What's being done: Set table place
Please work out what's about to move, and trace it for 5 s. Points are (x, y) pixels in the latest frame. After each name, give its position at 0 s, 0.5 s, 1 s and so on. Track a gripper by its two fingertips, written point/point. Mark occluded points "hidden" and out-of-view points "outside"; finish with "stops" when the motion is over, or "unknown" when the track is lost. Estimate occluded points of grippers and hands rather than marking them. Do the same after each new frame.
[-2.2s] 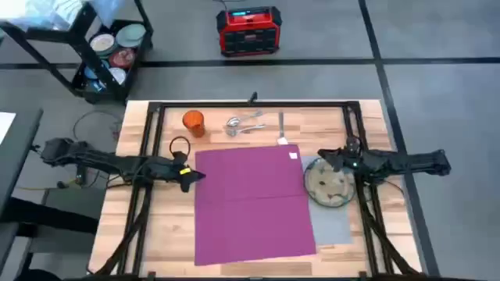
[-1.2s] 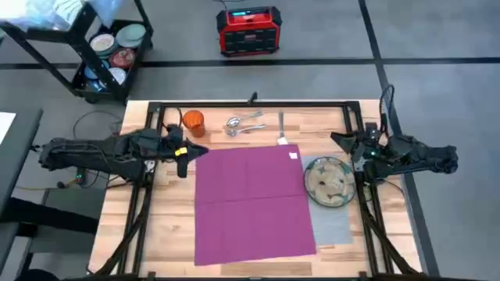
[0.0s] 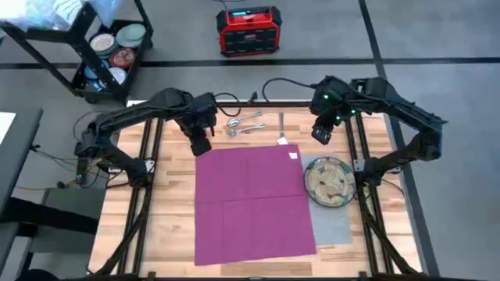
left gripper: (206, 137)/(214, 135) (205, 142)/(214, 140) (203, 148)/(215, 145) (201, 149)/(214, 144) (197, 151)/(209, 144) (197, 149)/(210, 140) (197, 146)/(210, 137) (197, 144)/(210, 133) (197, 147)/(210, 136) (197, 150)/(209, 139) (197, 152)/(209, 141)
right gripper: (316, 130)/(312, 126) (314, 133)/(307, 128) (312, 137)/(302, 130) (310, 139)/(299, 131) stops

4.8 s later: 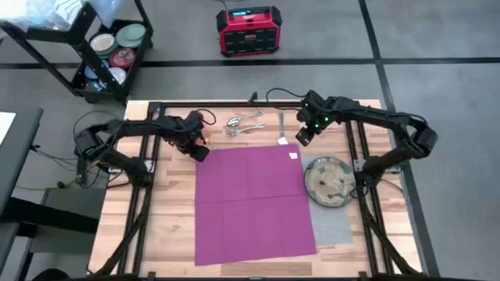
orange plastic cup: (194, 123) (191, 122) (188, 122) (184, 122) (184, 122) stops
left gripper: (197, 152)/(209, 140) (198, 152)/(209, 141) (202, 151)/(209, 143) (206, 148)/(209, 145) (207, 147)/(209, 145) (207, 147)/(209, 144) (207, 146)/(209, 144) (203, 145)/(206, 142) (198, 149)/(200, 146) (199, 162)/(202, 160) (200, 176)/(202, 174)
right gripper: (307, 138)/(297, 129) (307, 138)/(297, 129) (307, 138)/(297, 129) (306, 143)/(296, 133) (302, 147)/(292, 138) (297, 147)/(290, 141) (294, 144)/(291, 142) (297, 143)/(295, 141) (298, 151)/(296, 148) (301, 162)/(299, 159) (304, 177)/(302, 175)

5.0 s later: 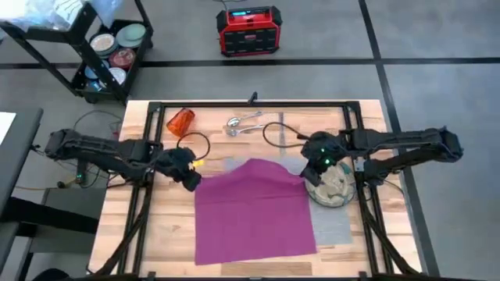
purple cloth napkin: (253, 214) (253, 223) (254, 224) (253, 228) stops
left gripper: (200, 176)/(202, 174) (195, 197)/(197, 195) (198, 212)/(201, 209) (193, 218)/(195, 215) (197, 228)/(199, 226) (200, 238)/(202, 235) (199, 239)/(202, 237) (200, 238)/(204, 232) (204, 233)/(211, 223) (208, 225)/(216, 215) (212, 217)/(220, 207)
right gripper: (304, 177)/(302, 175) (307, 193)/(305, 190) (305, 207)/(303, 205) (311, 215)/(309, 213) (312, 217)/(310, 214) (315, 222)/(313, 219) (316, 223)/(313, 218) (311, 220)/(305, 212) (303, 218)/(296, 207) stops

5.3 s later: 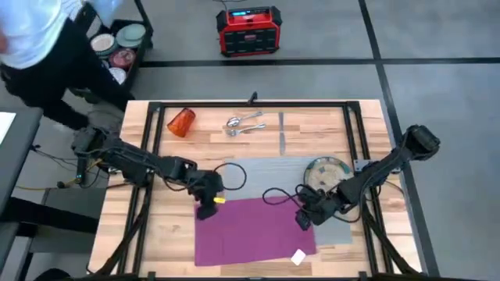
purple cloth napkin: (254, 229) (250, 229) (239, 229) (232, 227) (232, 227) (232, 227) (232, 227) (232, 227) (234, 227) (235, 225) (232, 220)
left gripper: (215, 212)/(223, 202) (204, 220)/(215, 214) (203, 220)/(215, 216) (205, 220)/(216, 217) (205, 221)/(216, 217) (205, 221)/(216, 218) (211, 222)/(222, 218) (211, 219)/(222, 215) (206, 216)/(217, 212) (209, 219)/(220, 215) (210, 221)/(221, 217)
right gripper: (301, 215)/(295, 204) (301, 214)/(295, 203) (300, 211)/(293, 200) (296, 207)/(289, 196) (290, 203)/(284, 192) (285, 198)/(279, 188) (284, 190)/(277, 180) (285, 192)/(278, 182) (285, 203)/(279, 193) (284, 191)/(278, 181) (284, 186)/(278, 176)

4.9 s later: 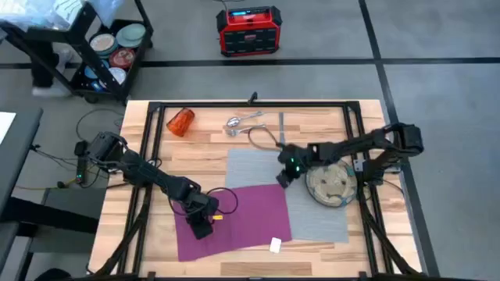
purple cloth napkin: (232, 220) (233, 217) (236, 209) (237, 206) (238, 204) stops
left gripper: (210, 222)/(221, 218) (207, 211)/(218, 207) (211, 190)/(222, 187) (221, 186)/(232, 182) (233, 187)/(242, 182) (244, 187)/(253, 181) (260, 190)/(269, 183) (273, 192)/(282, 186) (269, 192)/(277, 187) (268, 200)/(276, 195) (265, 201)/(272, 197)
right gripper: (284, 180)/(277, 169) (289, 201)/(283, 191) (296, 212)/(289, 202) (299, 205)/(293, 195) (300, 193)/(295, 183) (301, 182)/(297, 172) (306, 176)/(303, 167) (310, 171)/(309, 163) (310, 170)/(309, 162) (303, 170)/(301, 162) (302, 170)/(299, 162)

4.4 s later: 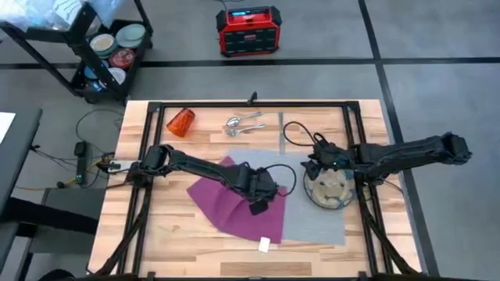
left gripper: (269, 200)/(277, 194) (266, 201)/(273, 196) (262, 202)/(270, 198) (259, 197)/(266, 194) (262, 194)/(269, 188) (254, 185)/(262, 179) (248, 179)/(256, 172) (248, 183)/(256, 176) (248, 185)/(257, 179) (248, 183)/(256, 177) (250, 181)/(258, 174)

